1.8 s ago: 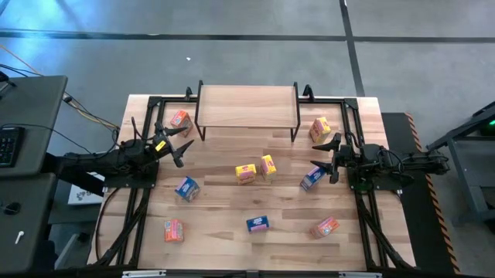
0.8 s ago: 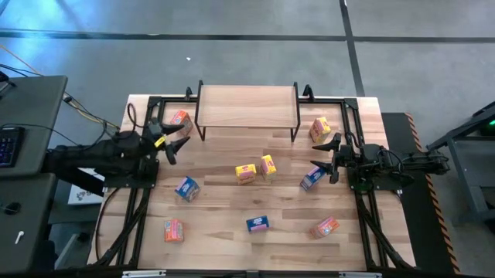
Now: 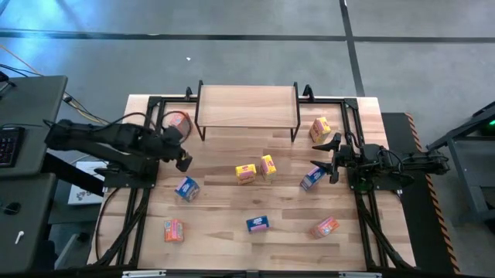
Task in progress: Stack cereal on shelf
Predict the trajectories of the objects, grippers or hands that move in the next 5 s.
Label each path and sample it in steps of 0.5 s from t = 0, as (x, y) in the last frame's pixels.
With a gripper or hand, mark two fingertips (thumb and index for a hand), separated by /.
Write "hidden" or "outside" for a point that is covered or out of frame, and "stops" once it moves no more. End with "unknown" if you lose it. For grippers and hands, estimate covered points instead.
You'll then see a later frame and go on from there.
blue cereal box: (187, 188) (187, 188) (187, 188) (187, 188) (187, 189) (188, 189) (189, 187) (195, 176) (199, 156) (203, 120) (206, 91)
robot's left gripper: (183, 153)/(192, 159) (180, 171)/(190, 177) (181, 178)/(192, 184) (181, 179)/(194, 188) (181, 180)/(192, 189) (182, 181)/(190, 188) (183, 181)/(190, 187) (187, 169)/(192, 176) (194, 152)/(197, 161) (195, 113)/(198, 124) (197, 81)/(199, 91)

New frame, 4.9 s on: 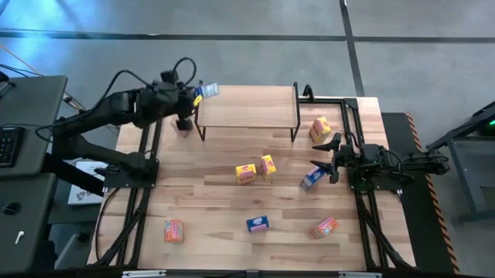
hand on the left: outside outside outside (159, 274)/(161, 258) (162, 271)/(164, 256) (165, 267)/(166, 254) (168, 262)/(165, 251) (161, 264)/(162, 248) (153, 270)/(157, 249) (149, 273)/(152, 252) outside
robot's left gripper: (195, 86)/(198, 96) (202, 71)/(204, 82) (207, 78)/(207, 88) (210, 80)/(209, 89) (211, 83)/(210, 92) (211, 83)/(211, 92) (212, 82)/(211, 93) (210, 76)/(210, 90) (210, 68)/(211, 83) (210, 64)/(213, 80) (215, 81)/(217, 98)

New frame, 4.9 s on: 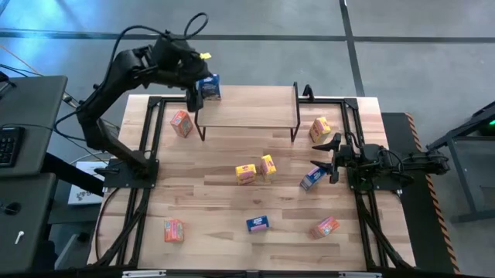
robot's left gripper: (213, 77)/(216, 94) (222, 105)/(222, 122) (233, 129)/(232, 145) (237, 140)/(235, 156) (224, 136)/(224, 152) (213, 135)/(214, 150) (210, 140)/(212, 154) stops
robot's right gripper: (310, 161)/(311, 148) (310, 161)/(311, 148) (310, 160)/(312, 147) (310, 161)/(312, 148) (313, 157)/(313, 145) (317, 155)/(316, 142) (331, 146)/(330, 133) (329, 136)/(330, 123) (297, 136)/(299, 125) (274, 139)/(280, 131) (267, 152)/(276, 146)

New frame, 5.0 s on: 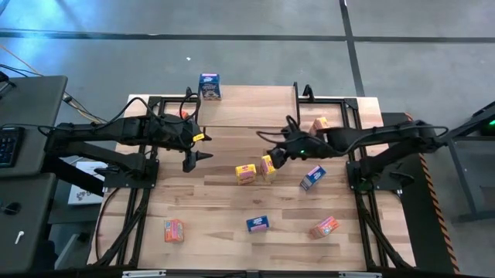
yellow cereal box: (268, 168) (268, 168) (268, 168) (268, 168) (268, 168) (268, 168) (268, 167) (266, 161) (266, 139) (271, 112) (284, 94)
robot's right gripper: (267, 152)/(276, 146) (265, 159)/(275, 154) (265, 163)/(275, 158) (263, 167)/(273, 161) (262, 169)/(272, 164) (263, 169)/(273, 164) (265, 167)/(271, 165) (265, 162)/(270, 158) (266, 140)/(271, 135) (274, 113)/(276, 106) (288, 97)/(288, 91)

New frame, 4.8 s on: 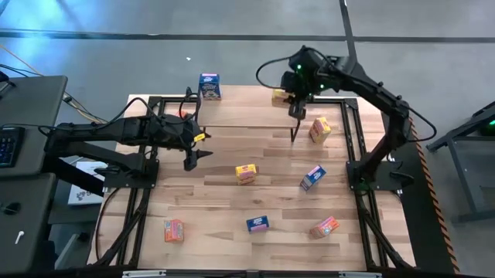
yellow cereal box: (282, 97) (287, 89) (282, 90) stops
robot's left gripper: (211, 136)/(213, 152) (209, 120)/(215, 134) (206, 110)/(213, 123) stops
robot's right gripper: (285, 101)/(286, 95) (290, 91)/(290, 85) (285, 93)/(285, 87) (285, 94)/(285, 88) (285, 93)/(285, 88) (284, 93)/(285, 88) (285, 93)/(286, 87) (285, 91)/(286, 81) (288, 86)/(291, 76) (291, 94)/(293, 84) (288, 111)/(290, 99)

